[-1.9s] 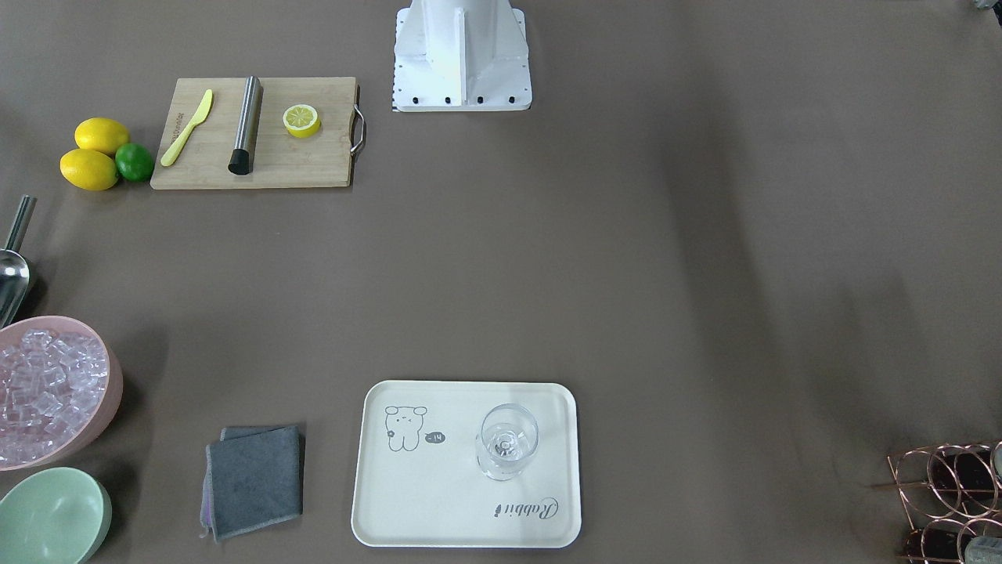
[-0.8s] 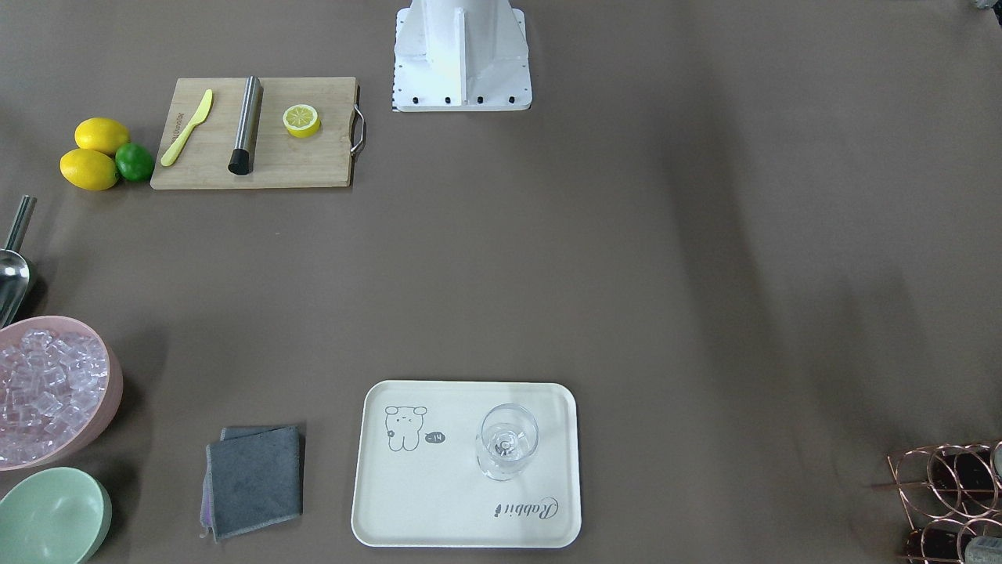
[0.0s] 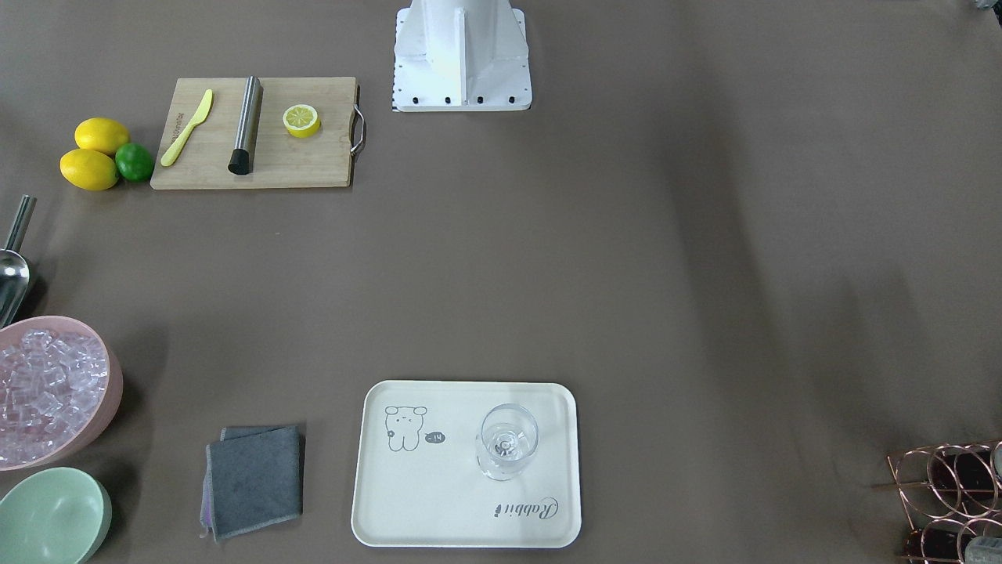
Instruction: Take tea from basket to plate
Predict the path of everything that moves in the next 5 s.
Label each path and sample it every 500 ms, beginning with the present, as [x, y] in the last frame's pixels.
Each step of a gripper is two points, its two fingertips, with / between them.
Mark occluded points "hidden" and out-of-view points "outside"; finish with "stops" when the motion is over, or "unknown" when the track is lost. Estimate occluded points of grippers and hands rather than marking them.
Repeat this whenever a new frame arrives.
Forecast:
copper wire basket: [961, 514] [961, 514] [961, 514] [961, 514] [961, 514] [961, 514] [961, 514] [961, 514] [961, 514] [961, 510] [961, 473]
white-capped tea bottle: [971, 550] [971, 550] [971, 550] [971, 550] [971, 550] [971, 550] [971, 550] [971, 550] [971, 550] [971, 546] [968, 514]
white-capped tea bottle: [982, 473] [982, 473] [982, 473] [982, 473] [982, 473] [982, 473] [982, 473] [982, 473] [982, 473] [982, 469] [984, 433]
robot's right gripper: outside outside outside outside [123, 225]/[64, 273] [192, 218]/[147, 277] [192, 218]/[157, 281] [235, 203]/[208, 261] [296, 186]/[275, 243] [308, 181]/[288, 238] [307, 180]/[287, 237]

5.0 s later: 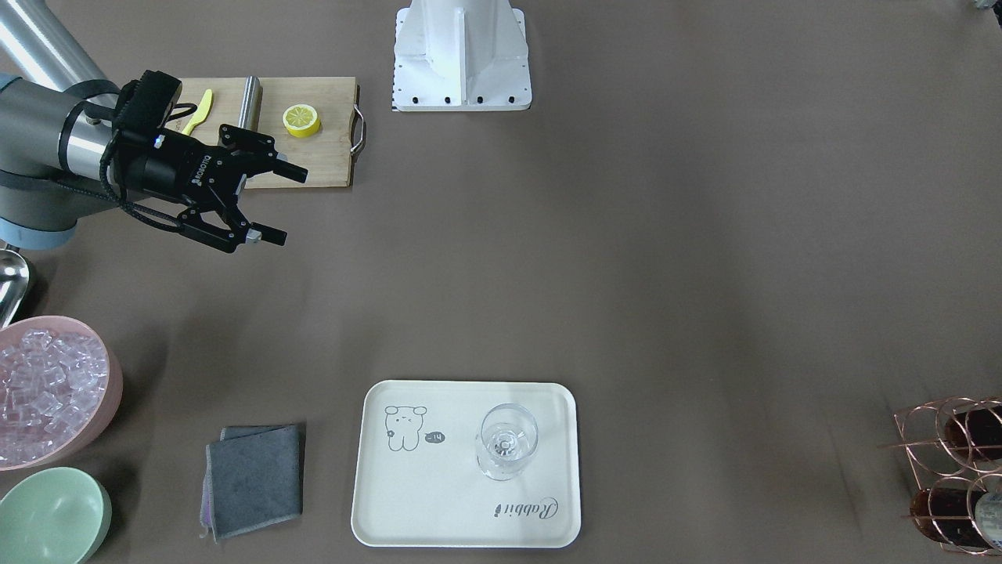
copper wire basket: [963, 475] [797, 359] [632, 243] [516, 181] [475, 181] [475, 190] [472, 196] [468, 202] stops
white-capped tea bottle: [971, 515] [780, 394] [590, 273] [459, 208] [416, 209] [414, 222] [411, 227] stops
white-capped tea bottle: [986, 434] [813, 323] [640, 212] [520, 153] [477, 153] [474, 163] [471, 169] [469, 174] stops
white-capped tea bottle: hidden hidden [622, 213] [585, 210] [540, 209] [538, 215] [535, 222] [532, 229] stops
robot's left gripper: outside outside [743, 149]/[756, 158] [554, 84]/[559, 90] [486, 93]/[489, 99] [471, 113]/[473, 119] [470, 118]/[472, 125] [470, 125]/[472, 132] stops
robot's right gripper: [307, 180]/[287, 237] [299, 175]/[274, 233] [287, 169]/[259, 230] [277, 165]/[250, 225] [276, 164]/[248, 224] [280, 167]/[253, 226] [299, 157]/[277, 216] [335, 146]/[321, 204] [366, 145]/[353, 204] [395, 163]/[383, 223] [412, 172]/[400, 230]

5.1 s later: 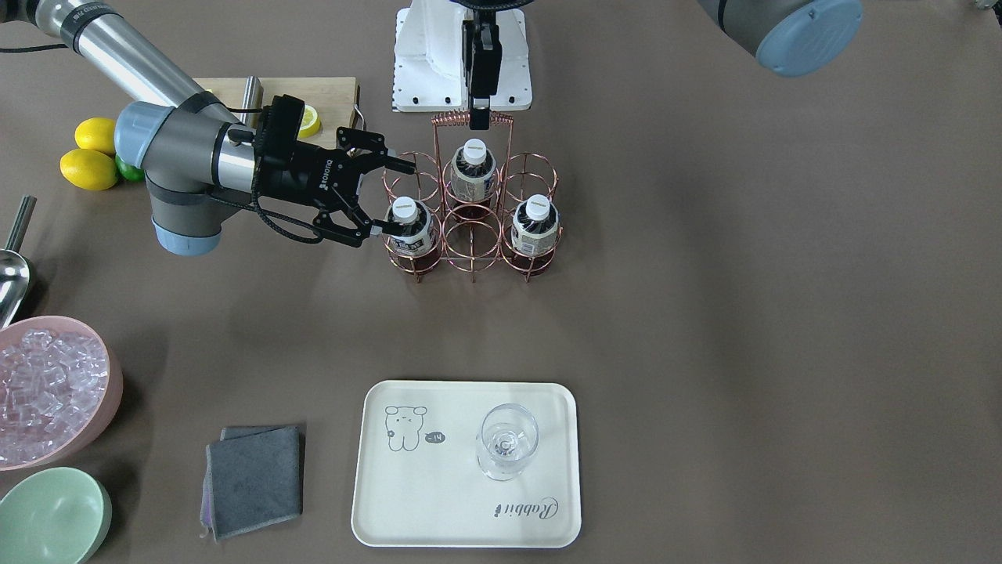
copper wire basket: [471, 207] [471, 207] [471, 207] [471, 208] [471, 211] [473, 216] [475, 222] [522, 244] [658, 297] [793, 350] [852, 378]
white-capped tea bottle: [412, 233] [411, 230] [411, 227] [409, 224] [395, 240] [359, 286] [323, 332] [311, 372] [347, 401] [383, 431] [392, 432]
white-capped tea bottle: [473, 177] [473, 176] [473, 176] [471, 176] [472, 180] [476, 187] [481, 194] [529, 216] [661, 265] [793, 314] [860, 342]
white-capped tea bottle: [534, 232] [534, 231] [534, 231] [534, 230] [536, 233] [540, 244] [545, 255] [596, 279] [737, 331] [878, 382] hidden
robot's left gripper: [475, 130]/[478, 136] [475, 130]/[478, 137] [475, 131]/[477, 137] [474, 131]/[477, 137] [475, 131]/[478, 138] [477, 132]/[479, 139] [489, 131]/[492, 137] [539, 127]/[543, 133] [667, 156]/[675, 164] [895, 261]/[912, 274] outside
robot's right gripper: [416, 172]/[404, 229] [423, 175]/[414, 224] [426, 186]/[421, 215] [425, 189]/[421, 210] [424, 175]/[419, 197] [409, 134]/[401, 160] [333, 207]/[315, 236] [313, 375]/[287, 406] [385, 423]/[360, 449] [402, 419]/[380, 442] [405, 415]/[384, 437]

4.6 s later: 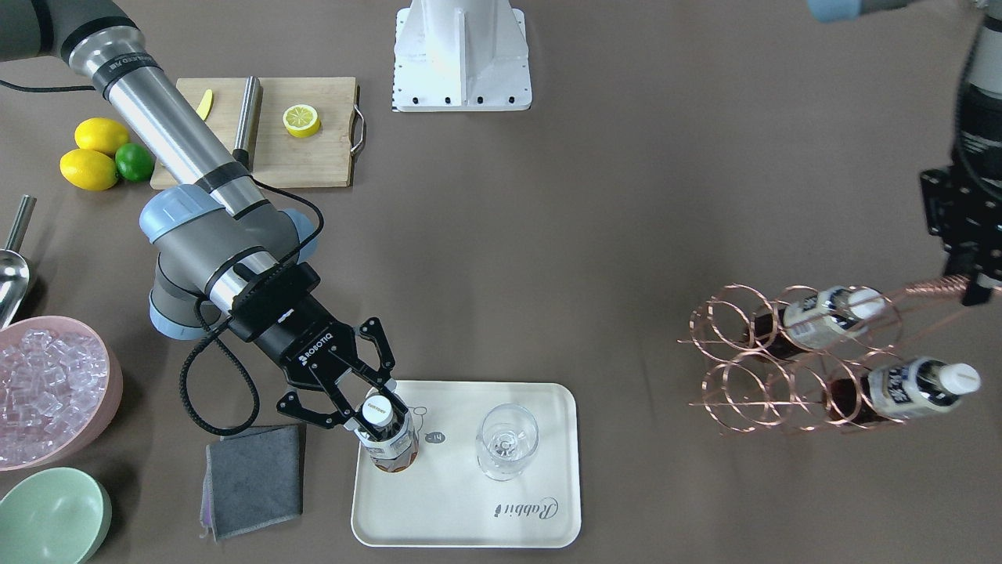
copper wire basket: [814, 359] [859, 382] [904, 405] [950, 428] stops
white-capped tea bottle: [814, 321] [868, 346] [922, 370] [976, 395] stops
robot's left gripper: [943, 286]/[962, 300] outside outside outside outside outside outside outside outside outside outside
robot's right gripper: [402, 418]/[381, 441] [406, 414]/[385, 436] [418, 406]/[397, 428] [422, 403]/[401, 425] [427, 376]/[369, 437] [382, 385]/[317, 460] [303, 357]/[241, 426] [214, 254]/[152, 292] [136, 211]/[83, 221] [35, 211]/outside outside

